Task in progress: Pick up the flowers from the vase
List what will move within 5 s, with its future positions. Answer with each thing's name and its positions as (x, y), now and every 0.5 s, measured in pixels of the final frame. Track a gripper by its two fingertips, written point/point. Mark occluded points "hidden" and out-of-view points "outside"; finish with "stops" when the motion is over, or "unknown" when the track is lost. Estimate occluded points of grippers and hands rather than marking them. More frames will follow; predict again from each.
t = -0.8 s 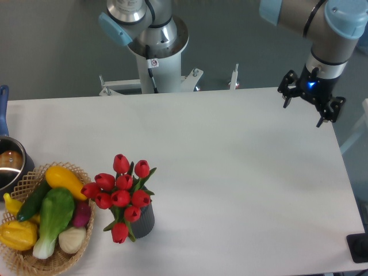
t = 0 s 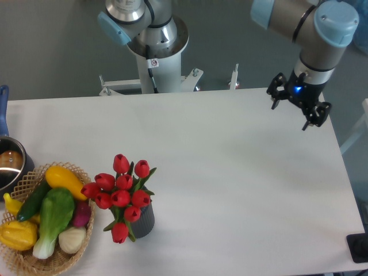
gripper: (303, 127)/(275, 108) (278, 127)/(251, 109) (261, 131)/(235, 113) (246, 137)/(220, 118) (231, 147)/(203, 128) (203, 174)/(175, 152) (195, 187)/(165, 163) (183, 200)/(155, 174) (173, 201)/(146, 173) (165, 199)/(139, 170) (151, 202)/(126, 172)

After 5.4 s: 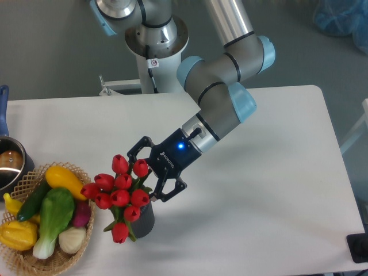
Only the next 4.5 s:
red tulip bouquet: (120, 196) (117, 203) (118, 204) (114, 197) (109, 185) (116, 174) (131, 160) (161, 154) (201, 159) (240, 164)
gripper: (139, 203)/(122, 179) (132, 198)/(124, 189) (129, 194)/(128, 194) (124, 187)/(124, 187) (118, 176)/(118, 176) (124, 166)/(124, 166) (137, 155)/(137, 155) (155, 143)/(155, 143) (204, 142)/(204, 142) (238, 157)/(238, 157)

